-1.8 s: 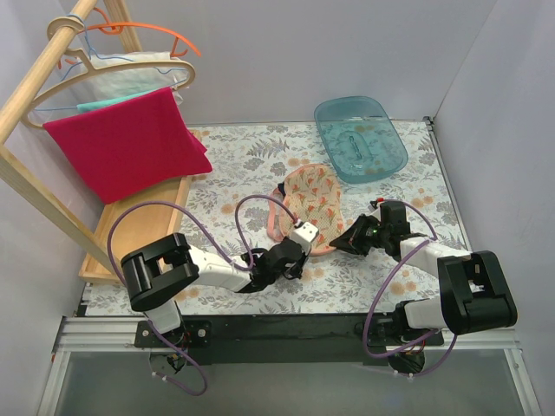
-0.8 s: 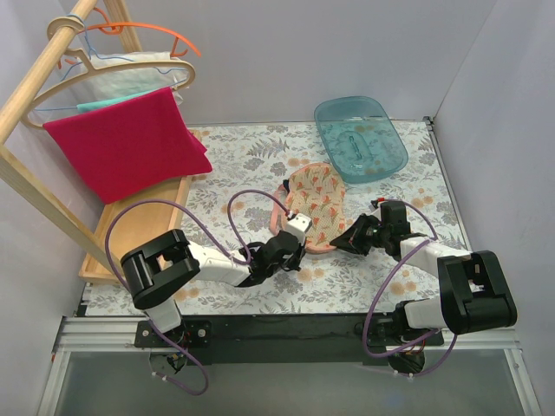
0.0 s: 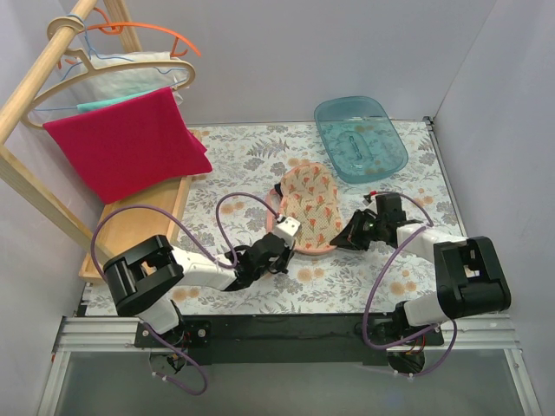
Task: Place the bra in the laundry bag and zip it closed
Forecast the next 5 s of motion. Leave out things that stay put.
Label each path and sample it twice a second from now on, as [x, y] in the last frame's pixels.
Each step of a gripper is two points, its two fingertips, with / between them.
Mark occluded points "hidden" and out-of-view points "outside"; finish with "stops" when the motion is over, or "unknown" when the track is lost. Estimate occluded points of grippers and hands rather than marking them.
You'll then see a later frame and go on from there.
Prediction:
peach patterned laundry bag: [307, 207] [304, 207] [306, 211] [306, 216] [297, 217] [288, 217] [288, 218] [288, 220] [290, 223] stops
left gripper: [289, 247]/[292, 249] [292, 245]/[296, 247] [307, 250]/[311, 252] [313, 256]/[316, 258] [299, 254]/[303, 255] [286, 251]/[289, 252] [290, 250]/[293, 252] [294, 248]/[298, 250] [301, 245]/[304, 247] [299, 245]/[303, 247] [288, 250]/[291, 251]
right gripper: [330, 242]/[330, 244] [329, 241]/[337, 251] [329, 241]/[341, 260] [331, 241]/[340, 256] [332, 235]/[341, 248] [332, 228]/[343, 239] [330, 229]/[345, 245] [325, 233]/[338, 252] [321, 237]/[329, 250] [323, 238]/[329, 244] [326, 226]/[334, 238]

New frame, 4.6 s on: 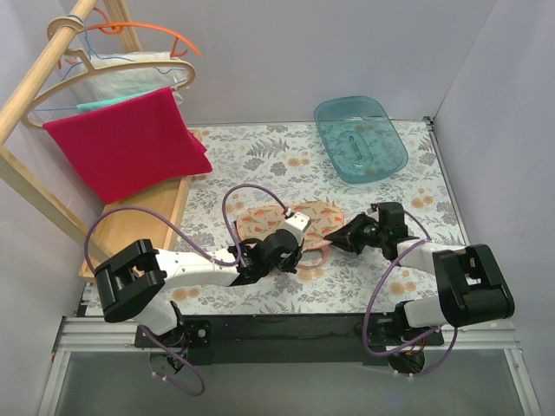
peach patterned laundry bag: [290, 225] [291, 224] [294, 222] [300, 218] [300, 218] [300, 218] [302, 218] [306, 217] [300, 213] [299, 207] [301, 206]
left gripper: [298, 245]/[302, 247] [286, 251]/[289, 252] [283, 252]/[286, 254] [298, 247]/[301, 249] [299, 247]/[302, 249] [300, 248]/[304, 249] [296, 250]/[299, 252] [287, 253]/[290, 255] [287, 253]/[290, 255] [303, 245]/[306, 247] [311, 242]/[314, 244]
right gripper: [323, 237]/[330, 244] [327, 224]/[335, 237] [329, 220]/[338, 236] [329, 230]/[336, 246] [317, 236]/[323, 250] [310, 236]/[315, 245] [309, 235]/[313, 240] [313, 232]/[316, 236] [310, 223]/[316, 230] [312, 229]/[320, 243] [316, 233]/[320, 247]

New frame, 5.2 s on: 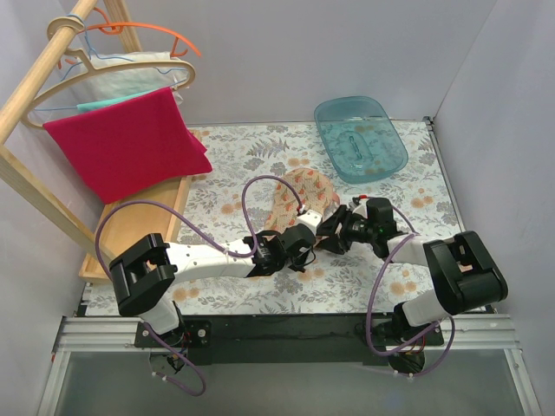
peach patterned laundry bag: [301, 206] [300, 206] [299, 206] [296, 209] [295, 211] [299, 209] [301, 210] [306, 209] [313, 206] [312, 210] [308, 211]
left gripper: [311, 243]/[315, 244] [306, 245]/[310, 247] [297, 249]/[301, 251] [295, 252]/[299, 254] [296, 253]/[299, 255] [296, 251]/[299, 253] [292, 251]/[295, 253] [286, 253]/[289, 255] [280, 252]/[285, 256] [273, 231]/[290, 253] [261, 226]/[297, 248]

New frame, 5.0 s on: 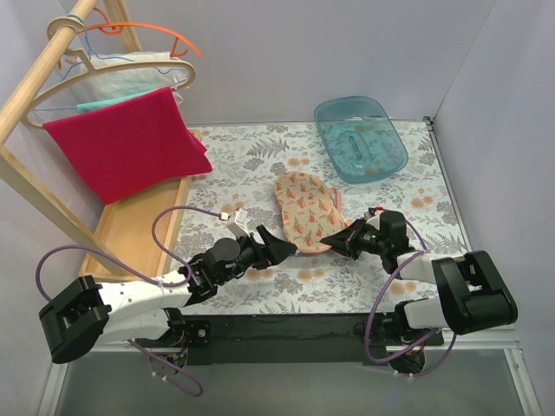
peach patterned laundry bag: [308, 211] [308, 211] [305, 212] [302, 212] [296, 213] [291, 213] stops
left gripper: [261, 226]/[297, 248] [261, 226]/[298, 248] [262, 225]/[298, 246] [262, 223]/[298, 244] [262, 220]/[299, 239] [260, 216]/[298, 235] [256, 211]/[293, 232] [247, 212]/[286, 234] [240, 219]/[278, 239] [240, 220]/[279, 238] [244, 214]/[283, 233]
right gripper: [320, 240]/[322, 243] [319, 240]/[321, 243] [316, 240]/[318, 243] [313, 243]/[315, 246] [305, 248]/[306, 250] [297, 250]/[299, 253] [292, 250]/[294, 252] [298, 243]/[300, 245] stops

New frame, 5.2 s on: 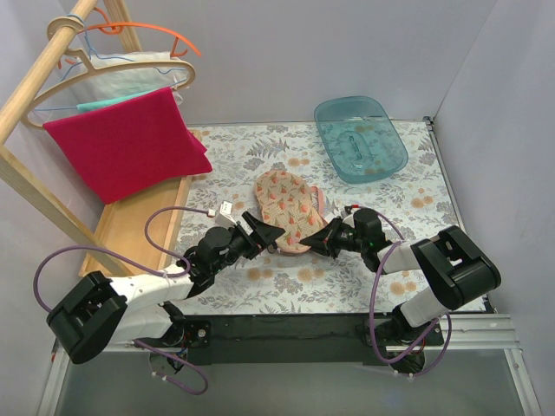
peach patterned laundry bag: [289, 211] [289, 210] [293, 208] [289, 208] [286, 207] [286, 207] [287, 207] [292, 207] [302, 208] [318, 214] [318, 216]
left gripper: [245, 212]/[284, 231] [254, 208]/[292, 229] [264, 203]/[300, 225] [257, 206]/[293, 228] [244, 213]/[281, 234] [243, 213]/[281, 232] [247, 209]/[286, 228] [256, 207]/[293, 227] [265, 206]/[299, 227] [265, 203]/[299, 228] [263, 201]/[298, 226]
right gripper: [299, 241]/[301, 244] [299, 241]/[301, 244] [298, 243]/[299, 246] [296, 241]/[298, 244] [297, 237]/[299, 240] [297, 237]/[299, 239] [298, 237]/[300, 239] [298, 239]/[303, 244] [296, 243]/[304, 252] [295, 244]/[303, 257] [300, 242]/[311, 253]

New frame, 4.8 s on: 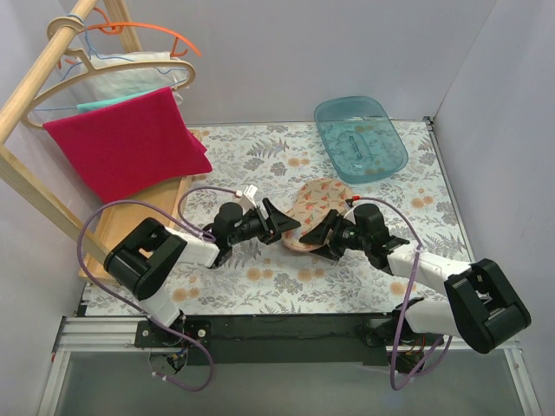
left gripper: [265, 198]/[301, 224] [260, 203]/[295, 229] [254, 208]/[289, 234] [250, 212]/[285, 237] [258, 210]/[293, 235] [266, 208]/[301, 233] [276, 206]/[310, 232] [275, 205]/[308, 233] [272, 208]/[304, 236] [267, 219]/[294, 247] [263, 230]/[283, 258]
right gripper: [299, 240]/[310, 251] [301, 245]/[312, 256] [303, 250]/[314, 261] [304, 254]/[316, 265] [304, 254]/[316, 266] [303, 255]/[315, 266] [299, 255]/[311, 266] [300, 254]/[312, 266] [301, 253]/[313, 265] stops

